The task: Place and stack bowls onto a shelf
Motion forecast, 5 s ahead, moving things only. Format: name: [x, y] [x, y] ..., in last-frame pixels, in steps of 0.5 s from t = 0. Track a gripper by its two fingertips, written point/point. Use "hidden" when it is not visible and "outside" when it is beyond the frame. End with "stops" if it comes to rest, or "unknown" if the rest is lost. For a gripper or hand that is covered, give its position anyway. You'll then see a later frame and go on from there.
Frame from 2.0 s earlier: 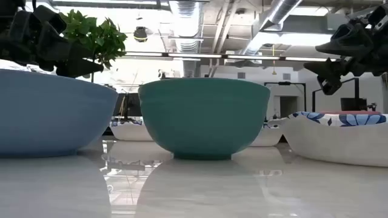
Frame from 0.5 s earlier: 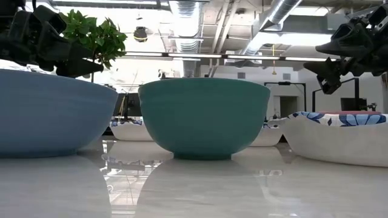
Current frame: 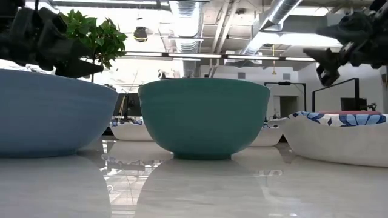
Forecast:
pink bowl: [350, 126] [350, 126] [350, 126] [350, 126] [350, 126] [350, 126] [345, 120] [318, 94] [305, 97] [307, 109] [307, 111]
robot's left gripper: [102, 70]/[95, 55] [101, 73]/[98, 54] [101, 74]/[100, 56] [101, 75]/[102, 58] [101, 75]/[102, 58] [101, 75]/[102, 58] [101, 75]/[102, 58] [101, 80]/[104, 65] [100, 84]/[104, 70] stops
robot's right gripper: [315, 32]/[302, 52] [305, 34]/[296, 53] [304, 35]/[296, 55] [304, 24]/[299, 43] [329, 83]/[329, 91] [338, 119]/[337, 117] [339, 123]/[339, 123] [321, 82]/[320, 82] [310, 91]/[310, 91] [320, 111]/[319, 110] [315, 112]/[313, 112]

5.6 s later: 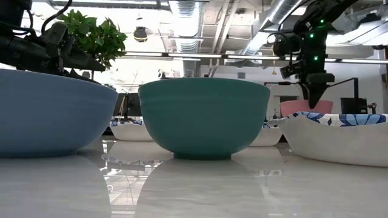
orange bowl: hidden hidden hidden hidden hidden hidden hidden hidden hidden [292, 57] [291, 77]
robot's right gripper: [311, 108]/[307, 104] [295, 77]/[295, 80] outside outside outside outside outside outside [321, 20]/[320, 21] [298, 53]/[298, 53] [300, 75]/[299, 75]

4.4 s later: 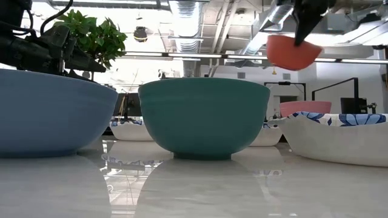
orange bowl: [293, 53] [289, 74] [298, 88] [299, 85] [300, 90] [303, 96] [303, 98] [304, 101] stops
robot's right gripper: [298, 48]/[298, 48] [298, 71]/[297, 71] [303, 82]/[303, 82] [303, 79]/[302, 79] [313, 87]/[313, 87] [306, 91]/[306, 91] [310, 96]/[309, 97] [300, 83]/[299, 83] [289, 36]/[285, 55] [254, 20]/[236, 37] [279, 44]/[244, 62]

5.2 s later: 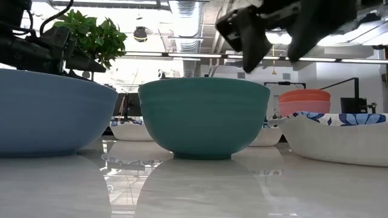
teal bowl: [204, 117] [201, 117] [211, 118] [207, 81] [235, 38] [276, 46] [298, 73] [303, 87] [302, 93] [302, 96] [302, 99]
robot's left gripper: [99, 85]/[105, 72] [99, 87]/[105, 76] [100, 78]/[106, 66] [95, 70]/[96, 60] [89, 30]/[89, 30] [77, 27]/[77, 27] stops
robot's right gripper: [292, 62]/[248, 73] [278, 116]/[242, 113] [259, 117]/[248, 115] [228, 74]/[226, 74] [247, 26]/[245, 26] [286, 44]/[286, 44] [297, 72]/[297, 72] [298, 86]/[298, 86] [298, 95]/[298, 95] [299, 95]/[300, 95] [297, 81]/[299, 82]

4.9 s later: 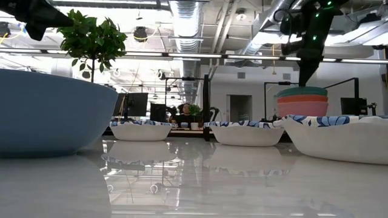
blue bowl: [32, 113] [32, 113] [32, 113] [32, 113] [32, 113] [32, 113] [47, 101] [102, 67] [192, 34] [258, 53] [280, 77]
robot's right gripper: [300, 87]/[302, 87] [246, 21]/[245, 30] [182, 5]/[180, 15] [121, 36]/[125, 48] [90, 61]/[97, 73] [92, 81]/[100, 92] [101, 108]/[106, 113] [116, 100]/[117, 102] [204, 35]/[205, 36] [278, 52]/[279, 52] [298, 78]/[299, 78]

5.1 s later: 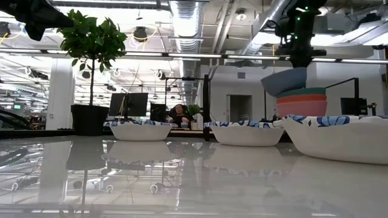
blue bowl: [284, 82] [293, 81] [292, 84] [283, 82] [269, 80] [277, 72] [279, 80] [289, 88] [299, 90] stops
robot's right gripper: [298, 79]/[300, 79] [309, 78]/[310, 78] [309, 80]/[310, 79] [303, 77]/[304, 77] [287, 76]/[288, 76] [289, 71]/[291, 72] [299, 79]/[301, 79] [309, 84]/[311, 85] [324, 84]/[327, 84] [321, 84]/[329, 85] [297, 74]/[313, 78]

